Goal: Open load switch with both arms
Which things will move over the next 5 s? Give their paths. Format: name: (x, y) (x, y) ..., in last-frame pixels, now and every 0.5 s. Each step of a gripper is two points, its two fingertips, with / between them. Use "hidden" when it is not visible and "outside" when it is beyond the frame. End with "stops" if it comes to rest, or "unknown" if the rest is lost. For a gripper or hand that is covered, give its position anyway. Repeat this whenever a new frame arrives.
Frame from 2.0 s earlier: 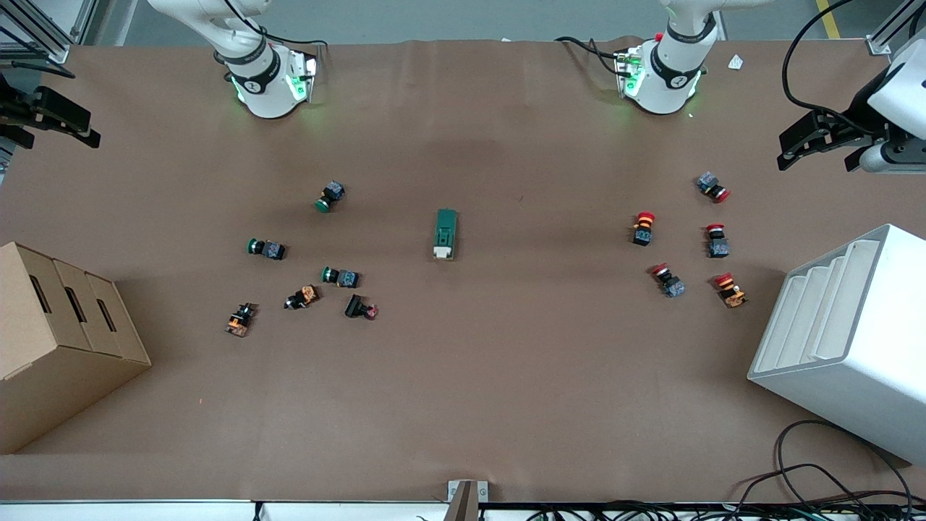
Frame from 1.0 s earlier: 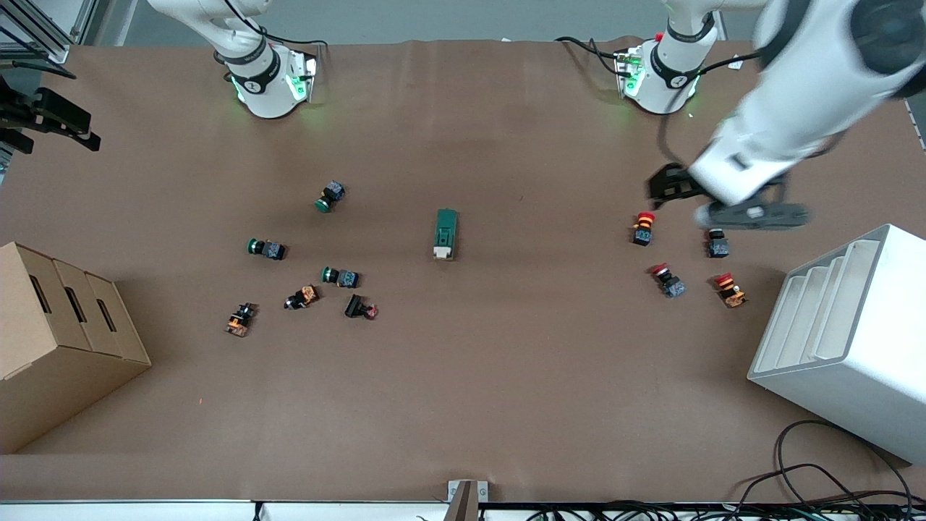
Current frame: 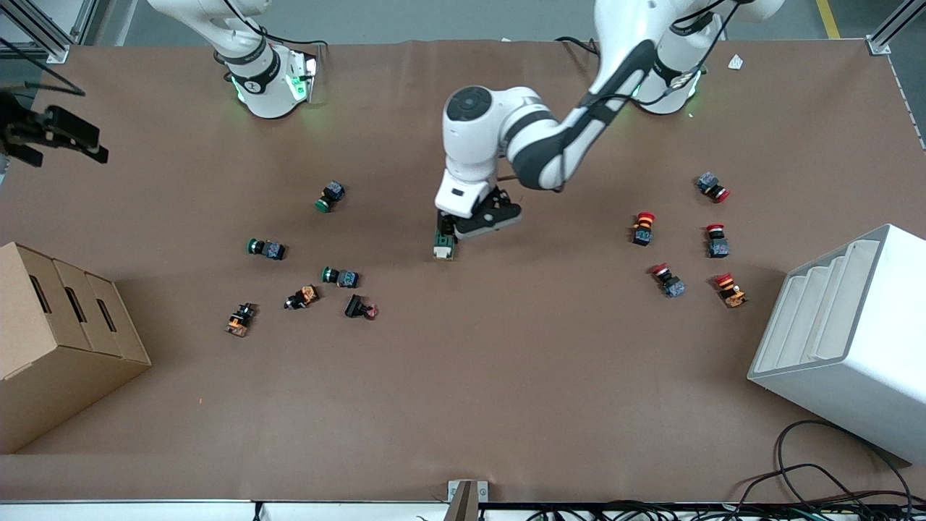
robot's left gripper: (454, 239)/(492, 227) (427, 210)/(463, 200) (433, 205)/(468, 200) (435, 212)/(469, 210) (434, 204)/(468, 202) (434, 205)/(467, 203) (434, 211)/(468, 210) stops
robot's right gripper: (45, 163)/(106, 159) (78, 215)/(132, 213) (105, 210)/(157, 224) (243, 207)/(282, 236) (358, 218)/(378, 256) (415, 232)/(424, 270) (431, 228)/(438, 264) (437, 219)/(444, 255) (434, 202)/(443, 239) (434, 187)/(445, 223) (435, 182)/(447, 217)

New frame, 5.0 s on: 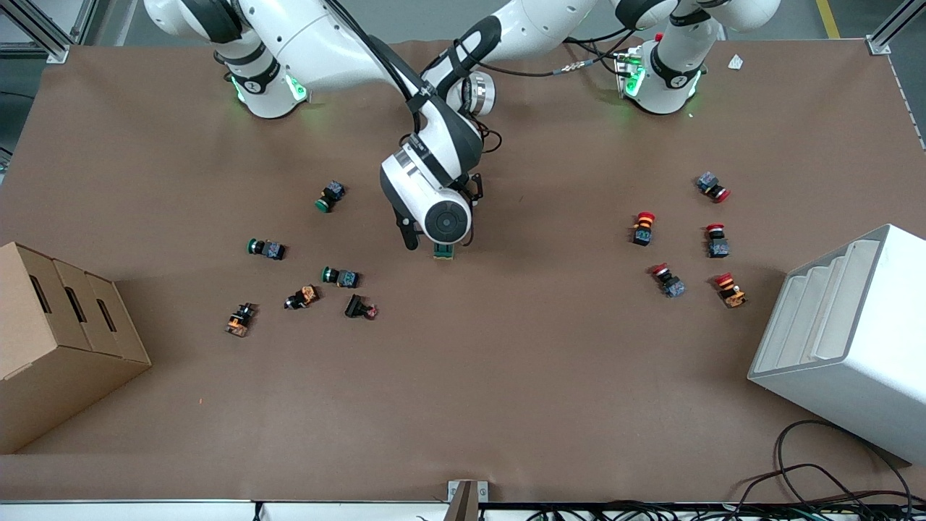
robot's left gripper: (436, 217)/(470, 216) (436, 217)/(470, 216) (434, 216)/(468, 216) (422, 211)/(458, 205) (428, 210)/(470, 199) (480, 235)/(528, 222) (579, 271)/(630, 252) (664, 274)/(718, 254) (781, 235)/(837, 223) (775, 182)/(835, 176) (745, 161)/(805, 159)
robot's right gripper: (435, 182)/(447, 217) (436, 182)/(447, 217) (397, 204)/(418, 238) (281, 232)/(320, 258) (158, 245)/(209, 252) (82, 251)/(136, 249) (65, 252)/(121, 250) (65, 238)/(122, 235) (55, 216)/(115, 213) (51, 185)/(111, 182) (41, 152)/(104, 149)

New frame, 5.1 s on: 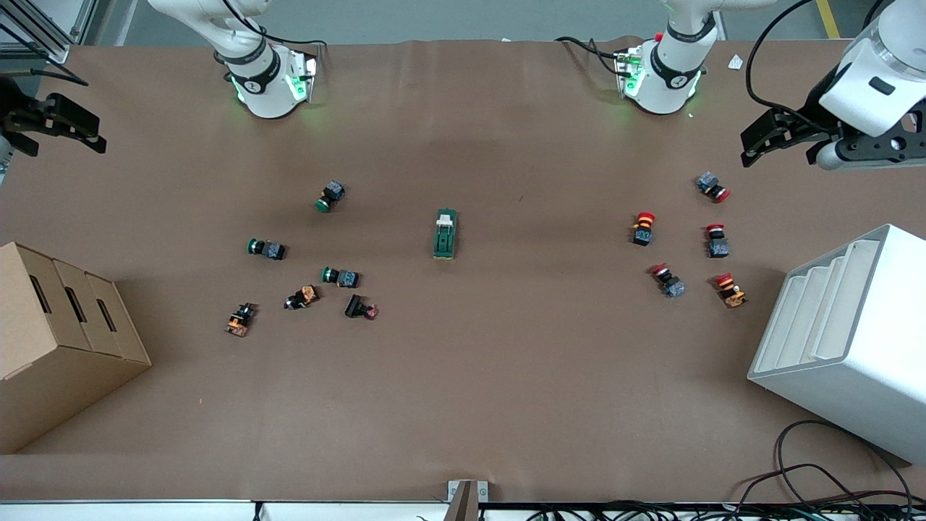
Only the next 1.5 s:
robot's left gripper: (746, 162)/(807, 159) (757, 164)/(818, 163) (774, 168)/(837, 168) (773, 167)/(836, 167)

